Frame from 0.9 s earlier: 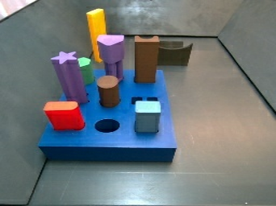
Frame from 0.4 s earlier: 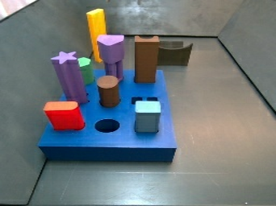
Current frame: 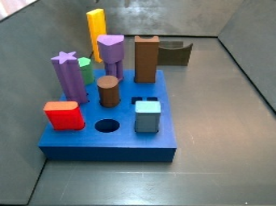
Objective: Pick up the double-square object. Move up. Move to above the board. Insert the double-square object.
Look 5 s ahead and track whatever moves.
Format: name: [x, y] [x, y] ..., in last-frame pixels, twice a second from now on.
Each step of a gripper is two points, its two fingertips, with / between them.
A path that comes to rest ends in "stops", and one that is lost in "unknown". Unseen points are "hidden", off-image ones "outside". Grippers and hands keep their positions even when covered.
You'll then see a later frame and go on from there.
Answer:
yellow double-square peg: [97, 36] [97, 36] [97, 36] [97, 36] [97, 36] [96, 36] [95, 31] [95, 20] [102, 5] [108, 1] hidden
gripper: [126, 8]/[99, 4] [117, 17]/[91, 14] [116, 28]/[91, 24] [110, 34]/[87, 28] [104, 32]/[93, 30] [103, 33]/[92, 30] [102, 28]/[91, 26] [100, 13]/[89, 11] outside outside outside

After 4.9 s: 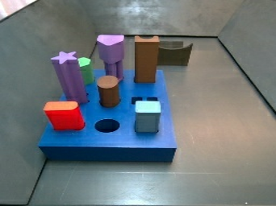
yellow double-square peg: hidden [112, 0] [122, 2] [132, 4] [138, 12] [139, 28] [144, 45] [147, 55] [147, 63] [145, 66] [150, 70]
gripper: outside outside outside outside outside [149, 15]/[132, 10] [149, 42]/[139, 35] [154, 56]/[148, 47] [147, 64]/[145, 54] [146, 66]/[143, 56] [150, 68]/[149, 59]

